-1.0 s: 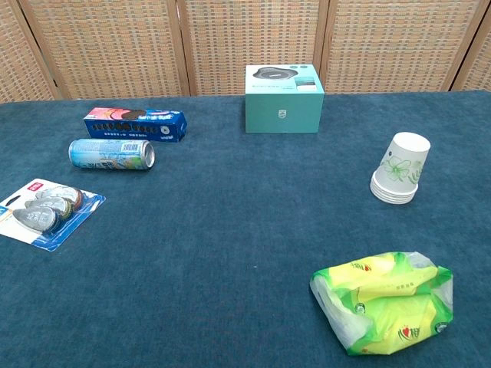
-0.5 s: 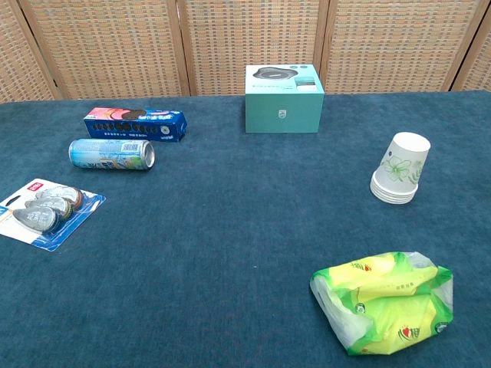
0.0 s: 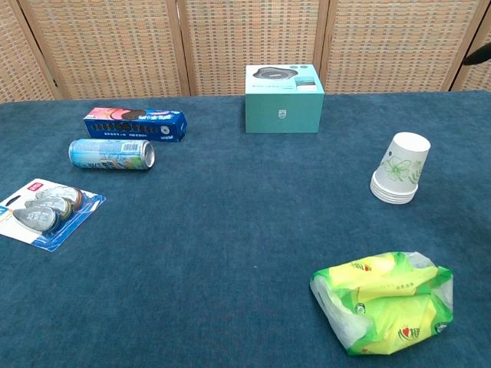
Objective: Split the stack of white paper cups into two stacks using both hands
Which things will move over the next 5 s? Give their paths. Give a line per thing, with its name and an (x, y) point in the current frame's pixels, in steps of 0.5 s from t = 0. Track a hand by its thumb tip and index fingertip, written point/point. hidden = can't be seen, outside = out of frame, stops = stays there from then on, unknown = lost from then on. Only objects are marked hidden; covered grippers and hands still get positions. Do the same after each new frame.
white paper cup with green print: (401, 165) (401, 165) (401, 165) (385, 146) (332, 117) (265, 131) (262, 100) (267, 104) (273, 102) (279, 101) (281, 97)
stack of white paper cups: (399, 170) (399, 170) (399, 170) (381, 152) (325, 123) (258, 136) (252, 105) (256, 108) (262, 105) (268, 103) (270, 99)
left robot hand: outside outside outside outside outside (62, 119)/(87, 5) (133, 121)/(166, 30) (207, 108)/(234, 37) (217, 103)/(238, 40) (222, 92)/(240, 40) (228, 82)/(236, 58)
right robot hand: (489, 119)/(464, 62) (431, 170)/(393, 110) (419, 174)/(392, 134) (400, 152)/(383, 117) (348, 117)/(339, 80) (280, 125)/(286, 97) (276, 90)/(281, 80) (280, 92)/(285, 82) (286, 91)/(291, 81) (291, 91)/(297, 81) (294, 87)/(300, 78)

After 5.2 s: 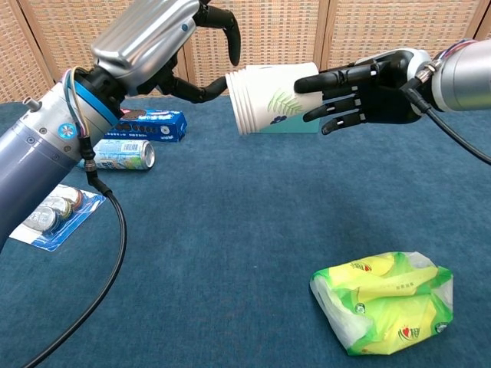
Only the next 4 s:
white paper cup with green print: (282, 96) (285, 97) (291, 95) (310, 98) (341, 108) (379, 150) (395, 167) (390, 178) (390, 178)
stack of white paper cups: (271, 98) (272, 99) (270, 99) (225, 101) (146, 105) (116, 168) (122, 182) (136, 187) (136, 187)
left robot hand: (229, 79)/(235, 64) (233, 83)/(238, 72) (232, 83)/(234, 74) (189, 82)/(192, 73) (114, 81)/(120, 72) (101, 141)/(110, 134) (109, 140)/(129, 117) (116, 115)/(156, 57) outside
right robot hand: (295, 86)/(301, 77) (299, 87)/(304, 78) (306, 85)/(311, 76) (326, 91)/(330, 77) (355, 105)/(358, 81) (392, 151)/(380, 119) (423, 163)/(396, 114) (450, 159)/(404, 77) outside

